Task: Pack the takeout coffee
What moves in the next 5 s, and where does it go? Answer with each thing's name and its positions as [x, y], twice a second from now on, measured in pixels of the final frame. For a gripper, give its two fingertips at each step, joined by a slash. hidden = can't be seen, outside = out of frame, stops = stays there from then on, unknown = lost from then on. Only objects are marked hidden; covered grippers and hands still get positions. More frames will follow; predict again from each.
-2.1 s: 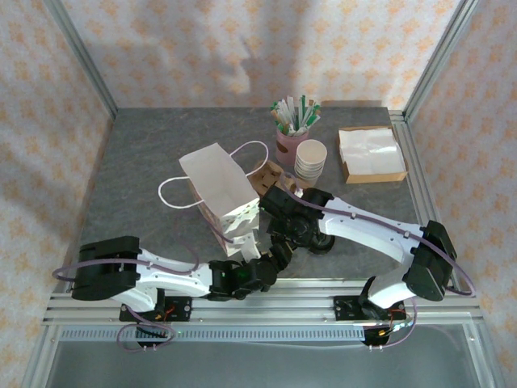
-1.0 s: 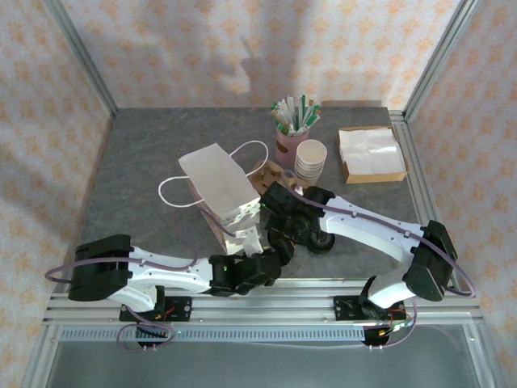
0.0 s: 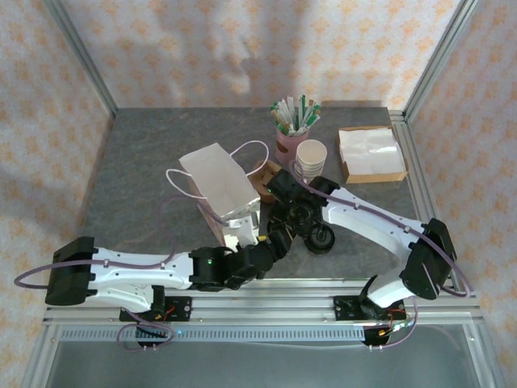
robot's left gripper: [266, 237]/[286, 231] [255, 232]/[275, 228] [247, 230]/[267, 225] [240, 229]/[260, 225] [228, 217]/[250, 220] [166, 190]/[188, 185] [155, 189]/[174, 174] [149, 189]/[168, 171] [150, 194]/[169, 176] stops
robot's right gripper: [275, 218]/[296, 229] [281, 227]/[303, 237] [281, 230]/[306, 239] [281, 222]/[308, 230] [295, 210]/[319, 211] [284, 196]/[294, 187] [284, 192]/[294, 181] [279, 194]/[288, 182] stops

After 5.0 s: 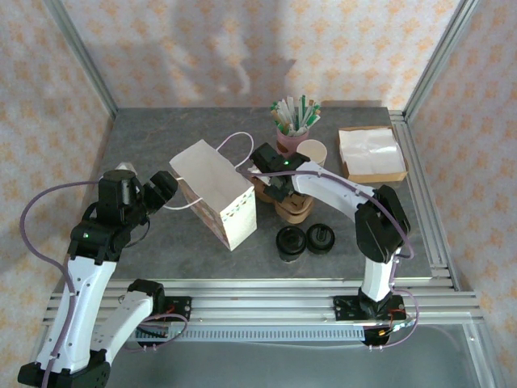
brown pulp cup carrier: [280, 191] [280, 189] [282, 188] [288, 186] [302, 183] [313, 175] [311, 191] [306, 212] stops
robot's left gripper: [151, 198]/[171, 180] [151, 198]/[171, 180] [152, 199]/[171, 181] [152, 198]/[171, 180] [153, 195]/[172, 177] [128, 176]/[154, 159] [115, 163]/[133, 142] [134, 168]/[148, 149] [141, 174]/[156, 156] [147, 181]/[162, 165] [149, 181]/[165, 165]
robot's right gripper: [278, 192]/[286, 179] [280, 190]/[286, 180] [279, 190]/[285, 181] [283, 185]/[291, 176] [296, 184]/[305, 176] [315, 183]/[327, 177] [271, 159]/[284, 153] [282, 169]/[298, 163] [319, 189]/[333, 188] [306, 207]/[318, 206] [304, 210]/[316, 210]

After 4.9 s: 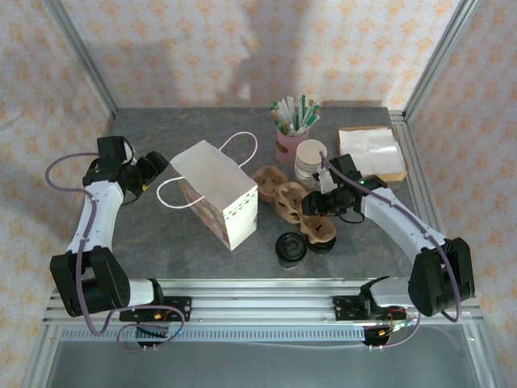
white paper bag: [217, 194] [217, 194] [217, 194] [217, 194] [217, 194] [217, 194] [217, 194] [217, 194] [222, 200] [223, 204] [225, 205]
brown pulp cup carrier: [305, 213] [305, 213] [305, 212] [304, 210] [310, 202] [309, 185] [280, 163] [242, 153] [224, 161] [223, 174] [226, 180]
robot's left gripper: [149, 181]/[164, 164] [151, 180]/[166, 165] [151, 181]/[167, 165] [151, 180]/[167, 165] [149, 181]/[165, 165] [151, 166]/[165, 151] [176, 179]/[189, 167] [192, 192]/[205, 180] [195, 201]/[208, 188] stops
robot's right gripper: [304, 210]/[316, 210] [300, 211]/[312, 211] [299, 211]/[310, 211] [301, 210]/[309, 210] [307, 198]/[316, 198] [311, 182]/[321, 181] [282, 161]/[292, 158] [237, 152]/[248, 147] [217, 165]/[227, 160] [217, 177]/[226, 172] [221, 182]/[230, 177]

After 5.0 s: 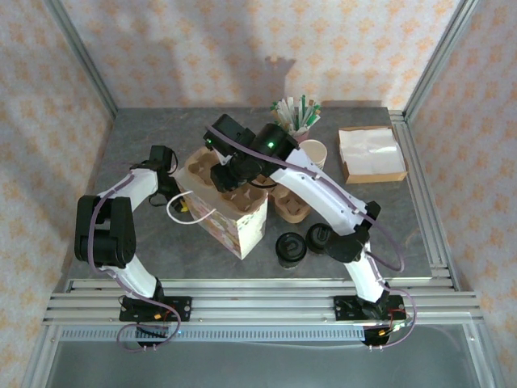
brown pulp cup carrier: [226, 180] [225, 183] [224, 181] [224, 183] [224, 185] [226, 188] [227, 193] [227, 197] [227, 201] [226, 204] [226, 207]
robot's left gripper: [192, 204]/[206, 190] [192, 204]/[206, 191] [191, 204]/[206, 191] [191, 204]/[206, 191] [190, 203]/[205, 190] [190, 203]/[204, 190] [189, 204]/[204, 191] [189, 202]/[204, 190] [187, 195]/[203, 183] [185, 194]/[202, 181] [178, 183]/[197, 171]
robot's right gripper: [221, 182]/[230, 177] [219, 184]/[228, 179] [218, 185]/[227, 180] [217, 185]/[225, 181] [221, 187]/[229, 182] [220, 189]/[229, 184] [223, 194]/[232, 189] [225, 198]/[233, 194] [225, 201]/[233, 197] stops

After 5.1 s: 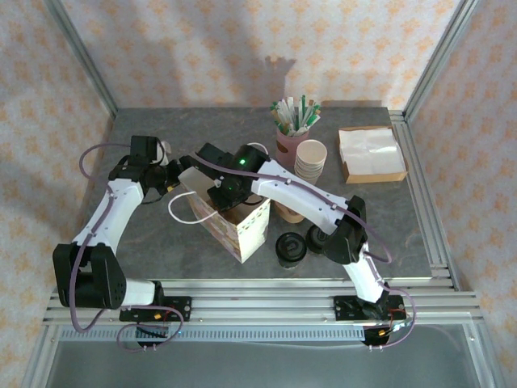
robot's right gripper: [223, 204]/[231, 200] [224, 206]/[231, 202] [224, 209]/[231, 205] [211, 189]/[223, 182] [241, 175]/[261, 166] [294, 231]/[322, 218] [283, 244]/[306, 235] [281, 248]/[305, 240] stops

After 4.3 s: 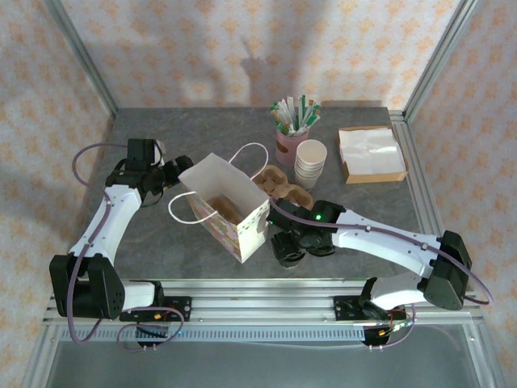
coffee cup with black lid: [291, 250] [291, 248] [291, 247] [292, 245] [284, 219] [276, 193] [267, 174] [252, 181] [238, 188] [236, 200] [234, 205]
robot's right gripper: [281, 249]/[303, 241] [281, 249]/[303, 241] [282, 249]/[301, 242] [286, 243]/[305, 237] [306, 209]/[327, 206] [298, 179]/[320, 173] [266, 176]/[287, 167] [238, 180]/[258, 170] [231, 190]/[250, 179] [228, 198]/[246, 187] [227, 202]/[244, 190]

